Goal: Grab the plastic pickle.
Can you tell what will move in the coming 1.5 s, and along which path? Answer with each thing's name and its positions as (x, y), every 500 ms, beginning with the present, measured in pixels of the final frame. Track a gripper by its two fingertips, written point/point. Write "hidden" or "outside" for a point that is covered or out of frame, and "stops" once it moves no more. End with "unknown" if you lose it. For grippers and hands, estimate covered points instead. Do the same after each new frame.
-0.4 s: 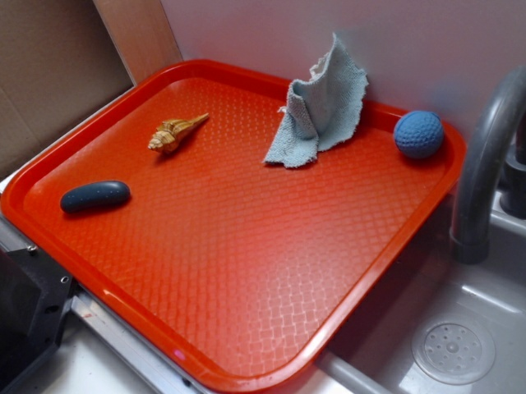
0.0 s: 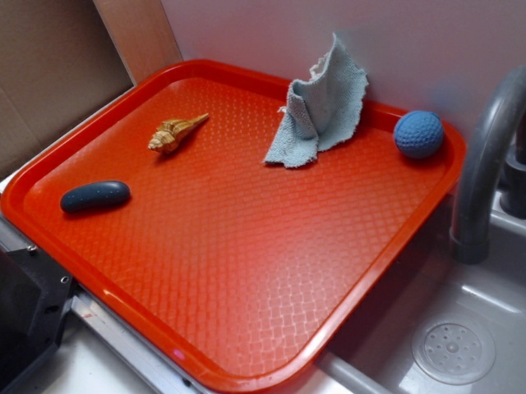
robot's right gripper: outside (18, 77)/(40, 100) (87, 143)/(94, 173) (123, 181)/(128, 214)

